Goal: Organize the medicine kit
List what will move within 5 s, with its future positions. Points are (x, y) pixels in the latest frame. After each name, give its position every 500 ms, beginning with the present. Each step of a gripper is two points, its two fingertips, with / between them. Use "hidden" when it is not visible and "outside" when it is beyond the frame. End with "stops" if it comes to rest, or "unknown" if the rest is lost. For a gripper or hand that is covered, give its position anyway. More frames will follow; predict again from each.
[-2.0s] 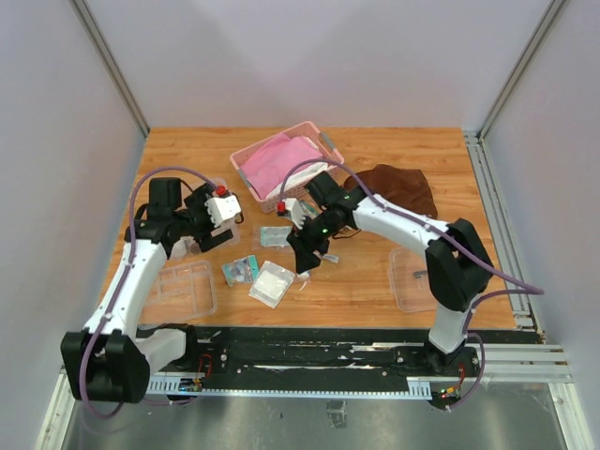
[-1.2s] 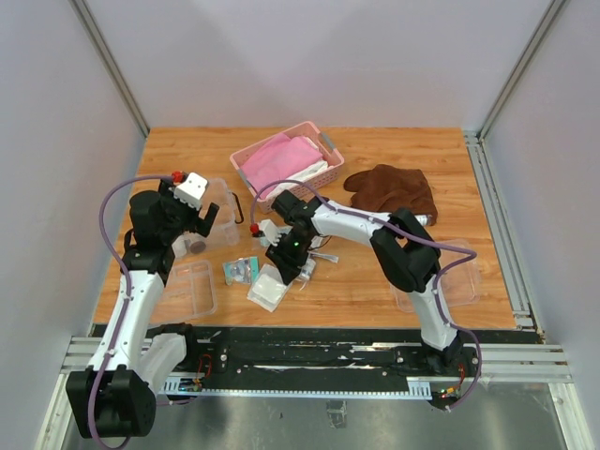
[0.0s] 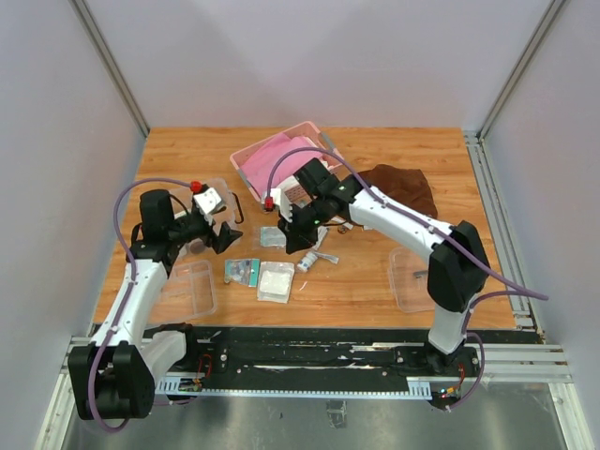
white gauze packet: (276, 282) (276, 282) (276, 282) (276, 269) (276, 255) (278, 251) (282, 257) (282, 254) (281, 253) (280, 251) (264, 224)
left gripper: (242, 233)/(230, 213) (234, 222)/(219, 206) (233, 222)/(219, 206) (244, 230)/(232, 208) (254, 237)/(245, 210) (264, 244)/(258, 215) (267, 248)/(264, 219) (266, 249)/(264, 221) (273, 249)/(272, 232) (272, 246)/(271, 241) (256, 226)/(255, 223)
right gripper: (288, 253)/(292, 250) (289, 275)/(301, 265) (286, 277)/(298, 267) (288, 262)/(297, 256) (290, 247)/(295, 244) (294, 241)/(296, 240) (298, 246)/(301, 245) (299, 248)/(302, 247) (297, 250)/(301, 248) (298, 250)/(304, 248) (301, 250)/(311, 245)

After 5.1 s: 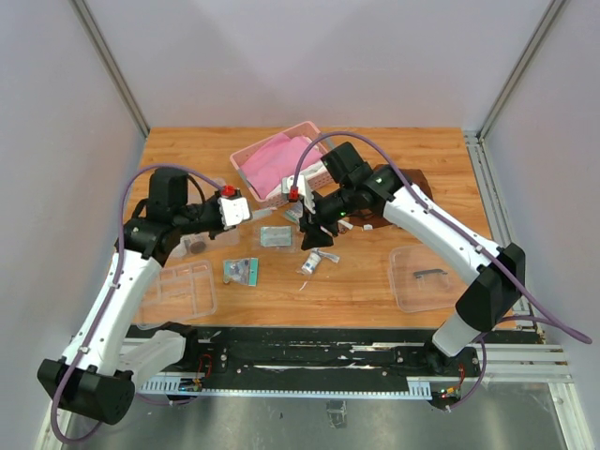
white gauze packet: (259, 215) (228, 193) hidden hidden hidden hidden hidden (221, 228) stops
left gripper: (249, 218)/(248, 216) (217, 202)/(216, 199) (200, 215)/(200, 212) (199, 227)/(199, 225) (201, 227)/(201, 224) (202, 227)/(203, 223) (197, 230)/(199, 214) (194, 228)/(197, 201) (202, 218)/(198, 194) (211, 201)/(196, 191) (214, 204)/(200, 193)
right gripper: (302, 249)/(314, 244) (303, 251)/(316, 245) (303, 251)/(316, 245) (303, 252)/(316, 245) (304, 253)/(316, 246) (304, 254)/(316, 248) (304, 256)/(316, 249) (305, 257)/(317, 249) (307, 249)/(310, 233) (312, 232)/(301, 202) (319, 212)/(315, 180)

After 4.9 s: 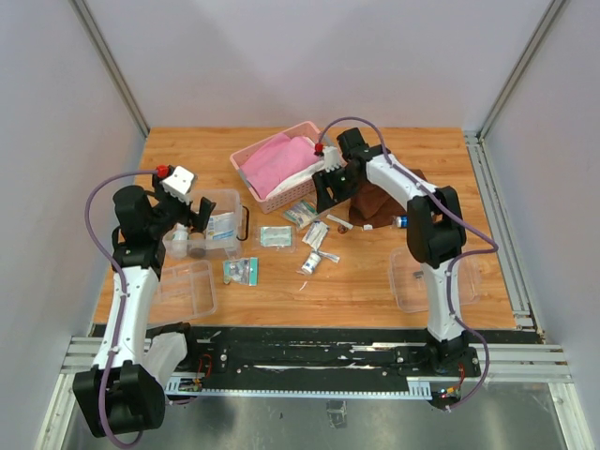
clear bag of colourful bandages: (302, 214) (302, 214) (298, 215) (304, 196) (294, 202) (279, 242) (284, 261) (290, 255) (286, 255) (284, 252) (259, 232)
left gripper: (214, 203)/(200, 192) (218, 206)/(203, 196) (220, 206)/(205, 196) (227, 210)/(210, 191) (241, 218)/(226, 190) (258, 233)/(254, 199) (265, 245)/(267, 209) (267, 245)/(265, 210) (275, 251)/(276, 228) (279, 245)/(278, 242) (253, 225)/(252, 222)
right gripper: (319, 212)/(314, 178) (320, 210)/(323, 194) (316, 208)/(319, 203) (316, 190)/(318, 187) (309, 196)/(311, 193) (296, 232)/(298, 230) (299, 246)/(300, 245) (301, 250)/(303, 249) (301, 250)/(303, 249) (303, 252)/(305, 247) (314, 259)/(310, 242)

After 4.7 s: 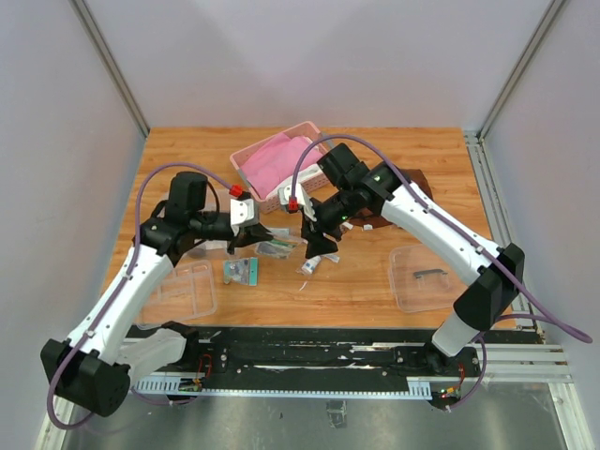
clear bag of colourful bandages: (278, 247) (241, 219) (218, 202) (217, 224) (219, 229) (220, 231) (220, 230) (220, 230) (220, 230) hidden hidden
left gripper: (273, 238)/(272, 235) (236, 213)/(235, 210) (212, 198)/(210, 195) (216, 217)/(214, 214) (219, 223)/(217, 220) (220, 224)/(213, 222) (216, 213)/(199, 215) (218, 211)/(200, 208) (242, 231)/(223, 223) (262, 267)/(251, 250) (262, 278)/(255, 261)
right gripper: (307, 258)/(307, 240) (321, 261)/(312, 244) (323, 263)/(314, 246) (323, 263)/(314, 246) (323, 265)/(313, 246) (322, 265)/(312, 247) (322, 265)/(312, 247) (322, 264)/(311, 246) (324, 255)/(308, 239) (332, 242)/(311, 225) (335, 238)/(314, 220)

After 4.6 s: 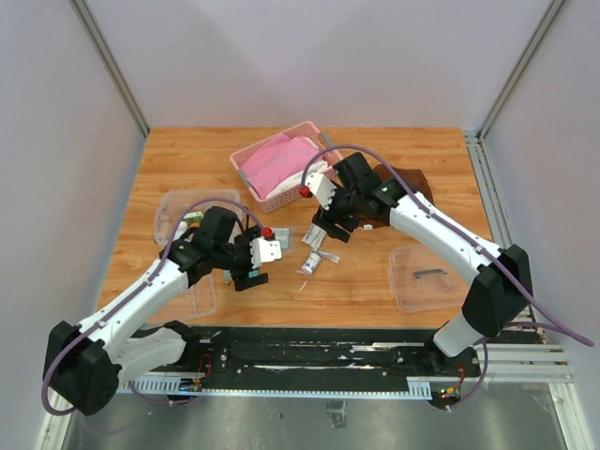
small packet with teal header: (240, 271) (240, 271) (240, 271) (240, 271) (241, 272) (236, 258) (227, 246) (218, 242) (216, 240) stops
left gripper: (267, 278)/(259, 258) (260, 278)/(254, 262) (252, 278)/(248, 266) (246, 278)/(244, 271) (244, 273)/(243, 269) (240, 256)/(240, 253) (233, 241)/(232, 238) (225, 235)/(224, 232) (222, 232)/(221, 229) stops
right gripper: (335, 238)/(313, 220) (335, 238)/(314, 220) (336, 237)/(315, 220) (337, 237)/(316, 219) (337, 238)/(316, 219) (338, 237)/(317, 219) (352, 231)/(332, 210) (377, 221)/(357, 196) (384, 219)/(365, 192) (382, 220)/(363, 192) (379, 221)/(360, 193)

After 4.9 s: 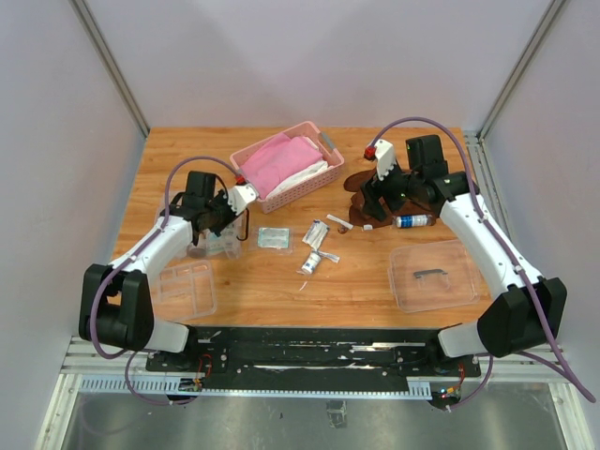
left gripper: (221, 232)/(218, 229) (224, 229)/(219, 226) (227, 227)/(219, 223) (229, 224)/(219, 220) (232, 222)/(219, 217) (234, 220)/(219, 214) (237, 217)/(219, 211) stops
right gripper: (381, 220)/(362, 193) (368, 222)/(350, 196) (355, 225)/(338, 198) (342, 227)/(326, 201) (330, 229)/(313, 204) (317, 231)/(301, 206) (304, 233)/(289, 209) (291, 235)/(277, 212) (290, 235)/(283, 226) (292, 234)/(289, 230) (293, 233)/(292, 231)

